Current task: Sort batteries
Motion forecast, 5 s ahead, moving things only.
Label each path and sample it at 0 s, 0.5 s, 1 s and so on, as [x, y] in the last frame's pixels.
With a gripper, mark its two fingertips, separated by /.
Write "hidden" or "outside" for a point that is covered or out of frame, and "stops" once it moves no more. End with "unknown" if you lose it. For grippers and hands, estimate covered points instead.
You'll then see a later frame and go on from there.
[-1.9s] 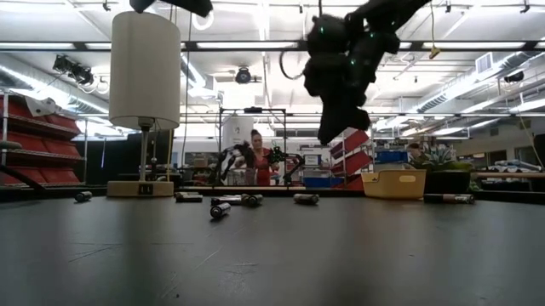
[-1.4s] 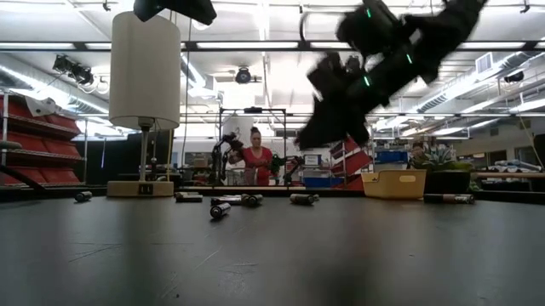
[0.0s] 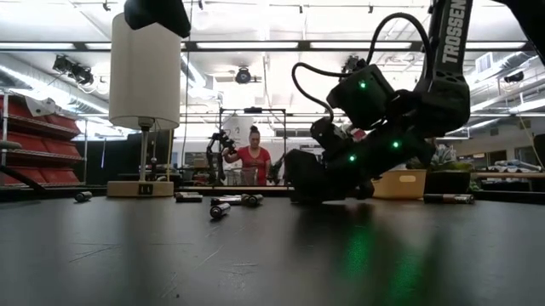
copper and black battery: [302, 199] [311, 191] [340, 170] [370, 148] [390, 153] hidden hidden hidden hidden hidden hidden
left gripper: outside outside outside [224, 6]/[227, 1] [246, 4]/[249, 0] [271, 49]/[277, 42] [297, 92]/[302, 86] [309, 133]/[322, 126] [311, 162]/[328, 157] [311, 177]/[326, 174] [316, 188]/[327, 186]
right gripper: [291, 199]/[296, 202] [300, 191]/[305, 194] [331, 170]/[337, 173] [363, 149]/[368, 152] [386, 152]/[393, 155] [388, 110]/[395, 119] [403, 73]/[408, 89] [397, 61]/[401, 77] [398, 49]/[401, 67] [404, 43]/[405, 62] [406, 43]/[407, 62]

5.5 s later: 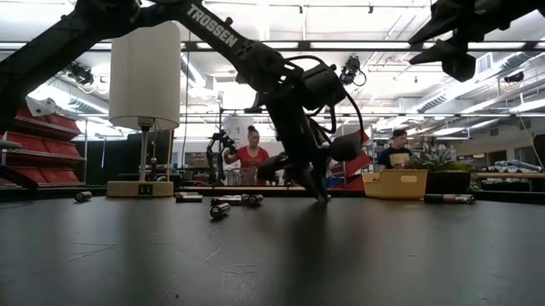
small battery: [324, 198] [316, 99] hidden hidden hidden hidden hidden hidden hidden hidden hidden
left gripper: [322, 201]/[329, 199] [313, 100]/[320, 99] outside outside outside outside outside outside outside [101, 63]/[114, 51] [204, 105]/[223, 88]
right gripper: [408, 43]/[409, 62] [410, 49]/[412, 69] [384, 61]/[386, 78] [357, 72]/[360, 88] [330, 62]/[333, 81] [329, 60]/[332, 80] [328, 59]/[330, 78] [326, 54]/[329, 75] [328, 60]/[331, 79] [326, 57]/[329, 76] [353, 63]/[357, 78]

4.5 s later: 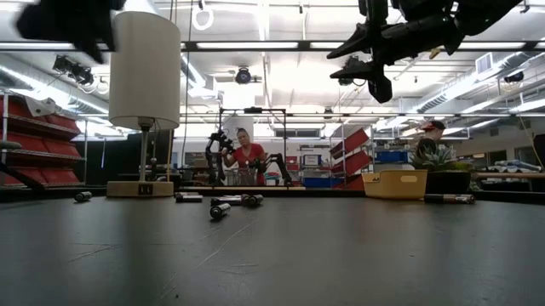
silver and black battery: [220, 210] [220, 210] [220, 210] [220, 210] [220, 210] [206, 212] [210, 209] [297, 219] [401, 227] [490, 231] [407, 228]
left gripper: [101, 63]/[114, 51] [204, 105]/[223, 88] [212, 167]/[247, 154] [221, 185]/[258, 179] [202, 205]/[242, 204] [198, 212]/[221, 211] [207, 196]/[219, 194] [278, 141]/[301, 125] [409, 9]/[425, 5] [526, 188]/[530, 177] [461, 230]/[486, 223]
right gripper: [326, 57]/[329, 76] [353, 63]/[357, 78] [388, 58]/[389, 73] [389, 58]/[389, 72] [389, 57]/[389, 72] [389, 56]/[389, 71] [394, 48]/[396, 64] [421, 13]/[431, 31] [445, 14]/[443, 36] outside outside

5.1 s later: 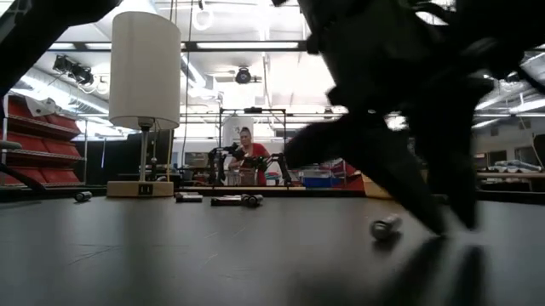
silver and black battery: [386, 227] [333, 222] [279, 218] [230, 214] [197, 211] [170, 209] [152, 208] [141, 207] [134, 206] [131, 206] [131, 194]
left gripper: [442, 235]/[473, 229] [374, 213]/[407, 212] [307, 191]/[341, 195] [249, 157]/[283, 162] [230, 72]/[257, 64] [173, 123]/[196, 116] [129, 149]/[156, 147] [124, 187]/[149, 185] [123, 204]/[143, 203] [119, 211]/[126, 213] [121, 196]/[128, 198]
right gripper: outside outside outside [456, 0]/[454, 10] [459, 0]/[457, 7] [457, 0]/[455, 6] [445, 0]/[440, 20] [441, 0]/[435, 22] [430, 0]/[433, 24] [427, 0]/[430, 23] [427, 0]/[428, 22]

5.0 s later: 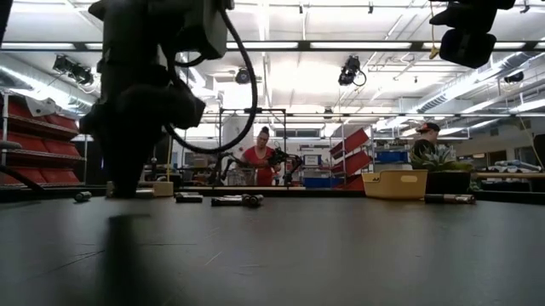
silver and black battery: [131, 194] [99, 136] [44, 45] hidden hidden hidden hidden hidden hidden hidden hidden
left gripper: [121, 196]/[128, 198] [88, 138]/[95, 140] [33, 46]/[40, 48] outside outside outside outside outside outside outside outside
right gripper: [427, 0]/[428, 22] [427, 1]/[427, 22] [422, 2]/[417, 19] [414, 0]/[409, 9] [413, 0]/[409, 10] [410, 0]/[405, 11] stops

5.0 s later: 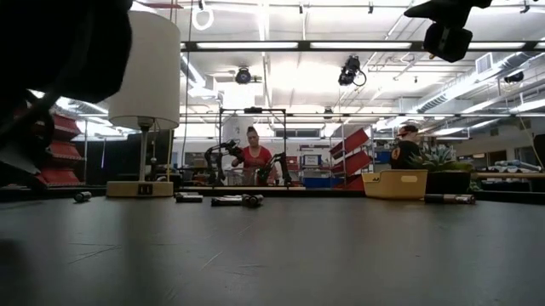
dark battery: hidden hidden hidden hidden [19, 206] [94, 167] [40, 89] hidden hidden hidden hidden
left gripper: outside outside outside outside [3, 204]/[0, 212] [83, 173]/[76, 176] [27, 95]/[18, 99] outside outside outside outside
right gripper: [408, 0]/[404, 14] [408, 0]/[404, 14] [408, 0]/[404, 14] [408, 0]/[404, 14] [408, 0]/[403, 12] [410, 0]/[405, 9] [412, 0]/[407, 6] [409, 0]/[405, 9] [403, 0]/[399, 16] [398, 3]/[394, 23] [389, 26]/[393, 40]

